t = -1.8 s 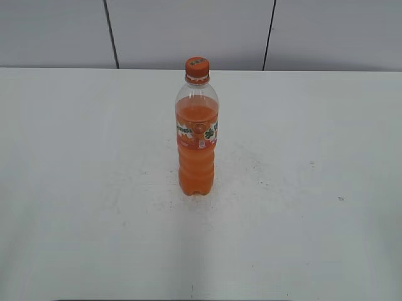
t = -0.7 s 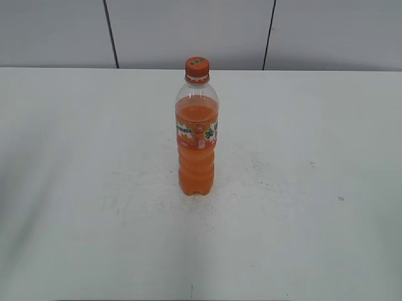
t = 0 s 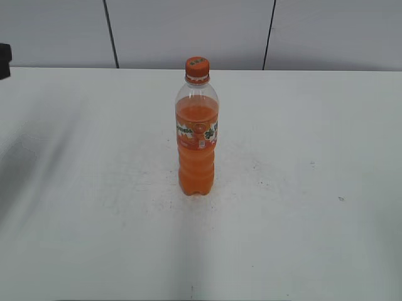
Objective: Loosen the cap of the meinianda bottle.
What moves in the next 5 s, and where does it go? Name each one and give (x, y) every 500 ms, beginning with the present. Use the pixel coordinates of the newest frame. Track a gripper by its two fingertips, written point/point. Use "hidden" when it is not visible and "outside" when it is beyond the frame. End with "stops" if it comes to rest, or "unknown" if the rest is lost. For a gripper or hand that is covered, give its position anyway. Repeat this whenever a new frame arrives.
robot's left gripper: outside/(1, 43) (57, 84)/(81, 98) (80, 93)/(92, 113) (135, 113)/(138, 141) (187, 123)/(186, 150) (211, 132)/(210, 159) (215, 135)/(215, 154) stops

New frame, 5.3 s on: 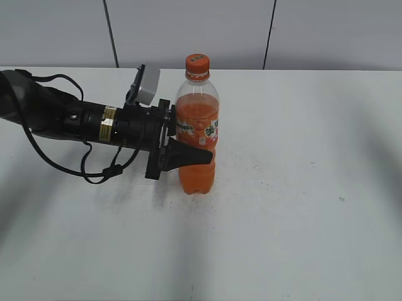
robot's right gripper: outside (327, 19)/(367, 33) (216, 22)/(256, 36) (175, 44)/(216, 54) (167, 61)/(205, 68) (169, 61)/(206, 67) (175, 63)/(204, 67) (181, 64)/(201, 66) (182, 69)/(198, 62) (187, 72)/(194, 58) (190, 71)/(194, 57)

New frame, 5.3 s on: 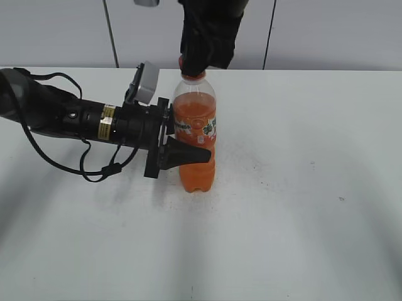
orange bottle cap: (192, 62) (198, 50) (250, 24) (350, 75) (376, 141) (391, 185) (383, 186) (378, 186) stops
robot's left gripper: (214, 134)/(214, 153) (214, 135)/(214, 154) (214, 136)/(214, 155) (214, 136)/(214, 155) (215, 135)/(214, 154) (215, 134)/(215, 153) (215, 134)/(215, 153) (215, 130)/(215, 155) (215, 103)/(215, 130) (212, 12)/(213, 47) outside
robot's right gripper: (191, 72)/(189, 56) (190, 57)/(186, 39) (245, 26)/(258, 16) (360, 89)/(376, 86) (392, 170)/outside (383, 189)/(399, 190) (375, 190)/outside (381, 147)/outside (395, 117)/outside outside outside

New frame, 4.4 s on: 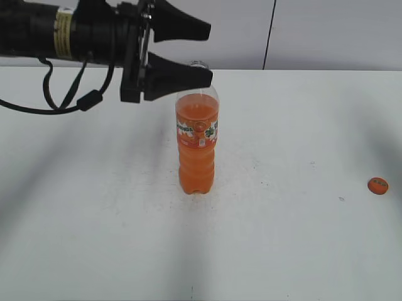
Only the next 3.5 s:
robot's left gripper: (213, 29)/(214, 63) outside outside/(36, 7) (2, 67)/(41, 70) outside outside outside outside

